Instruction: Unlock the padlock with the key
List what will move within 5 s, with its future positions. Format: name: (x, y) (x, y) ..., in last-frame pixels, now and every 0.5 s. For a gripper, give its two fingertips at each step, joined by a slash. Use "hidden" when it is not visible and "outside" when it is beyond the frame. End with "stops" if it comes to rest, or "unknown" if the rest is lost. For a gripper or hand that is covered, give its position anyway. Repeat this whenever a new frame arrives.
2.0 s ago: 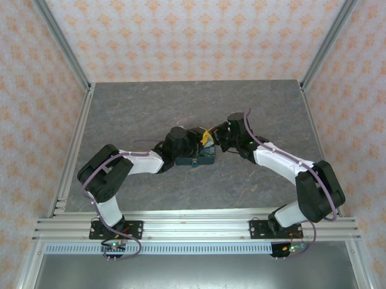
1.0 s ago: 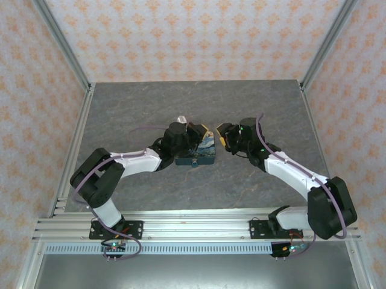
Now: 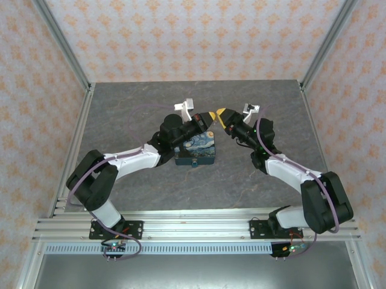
small silver key: (216, 120) (217, 118) (216, 117) (216, 117) (214, 120) (212, 123) (214, 126) (212, 133) (210, 137) stops
blue Starry Night tin box: (195, 148) (195, 148) (195, 148) (195, 148) (195, 148) (195, 148) (195, 148) (195, 148) (195, 148) (196, 145) (200, 141)
robot's left gripper: (214, 114)/(214, 114) (214, 113)/(214, 113) (214, 112)/(214, 112) (214, 112)/(214, 112) (200, 111)/(206, 105) (205, 117)/(210, 113) (202, 124)/(207, 121) (185, 161)/(196, 161) (184, 168)/(195, 168) (188, 164)/(198, 165) (196, 158)/(205, 159)
robot's right gripper: (218, 111)/(219, 115) (218, 112)/(218, 115) (217, 114)/(218, 117) (216, 117)/(216, 117) (217, 121)/(217, 121) (215, 125)/(215, 125) (216, 127)/(216, 127) (215, 136)/(215, 136) (212, 139)/(212, 139) stops

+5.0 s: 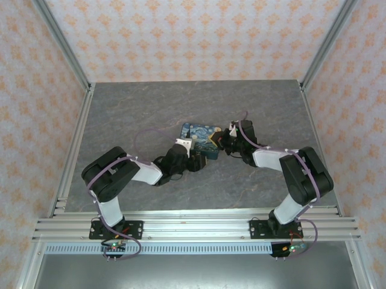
small silver key: (209, 137) (209, 137) (208, 136) (208, 135) (208, 135) (208, 135) (208, 135) (209, 143) (209, 151) (210, 159) (209, 163)
robot's left gripper: (196, 157)/(205, 159) (201, 156)/(210, 157) (201, 156)/(208, 155) (200, 157)/(206, 155) (201, 156)/(207, 154) (200, 155)/(204, 153) (200, 155)/(204, 154) (202, 155)/(203, 154) (198, 154)/(199, 154) (196, 152)/(196, 151) (199, 152)/(200, 152)
robot's right gripper: (210, 138)/(210, 138) (210, 137)/(210, 137) (210, 137)/(210, 137) (210, 137)/(210, 137) (210, 137)/(210, 137) (210, 137)/(210, 137) (210, 136)/(210, 136) (210, 136)/(210, 136) (213, 134)/(213, 134) (212, 161)/(212, 161) (211, 165)/(211, 165)

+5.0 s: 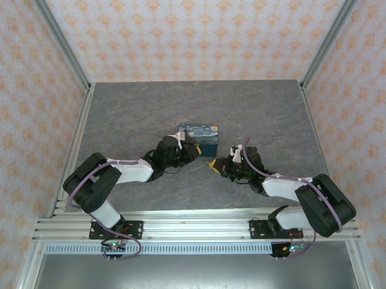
small silver key: (209, 163) (208, 158) (206, 157) (204, 155) (202, 154) stops
robot's right gripper: (211, 165)/(211, 165) (210, 160)/(210, 160) (208, 158)/(208, 158) (206, 156)/(206, 156) (205, 155)/(205, 155) stops

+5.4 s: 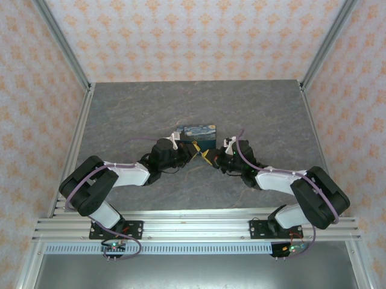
small silver key: (201, 154) (200, 152) (199, 151) (199, 150) (199, 149) (200, 148) (199, 149) (199, 150) (203, 151) (207, 146) (209, 144)
robot's left gripper: (199, 150)/(199, 150) (198, 149)/(199, 149) (196, 148)/(197, 147) (197, 147)/(197, 147) (198, 147)/(198, 146) (197, 146)/(198, 145) (196, 146)/(197, 146) (196, 151)/(196, 150) (195, 150)/(196, 150) (196, 146)/(196, 145) (195, 143)/(196, 142)
robot's right gripper: (204, 155)/(204, 155) (204, 153)/(204, 153) (201, 152)/(201, 152) (203, 151)/(203, 151) (203, 150)/(203, 150) (202, 149)/(202, 149) (202, 149)/(202, 149) (201, 147)/(201, 148) (204, 148)/(204, 148) (212, 144)/(212, 145) (214, 143)/(214, 143)

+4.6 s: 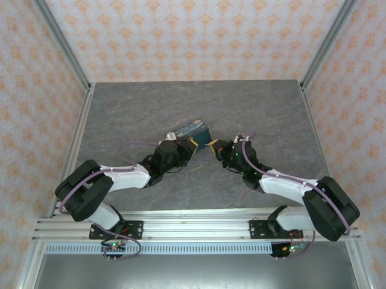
small silver key: (207, 144) (210, 144) (206, 143) (203, 142) (201, 143) (201, 143) (200, 142) (199, 141) (199, 142) (202, 143) (203, 144)
robot's right gripper: (212, 143)/(212, 143) (214, 143)/(214, 143) (210, 143)/(210, 143) (207, 141)/(207, 141) (206, 141)/(206, 142) (206, 142)/(206, 142) (205, 141)/(205, 141) (205, 141)/(205, 141) (201, 141)/(201, 141) (210, 146)/(210, 146) (207, 142)/(207, 142)

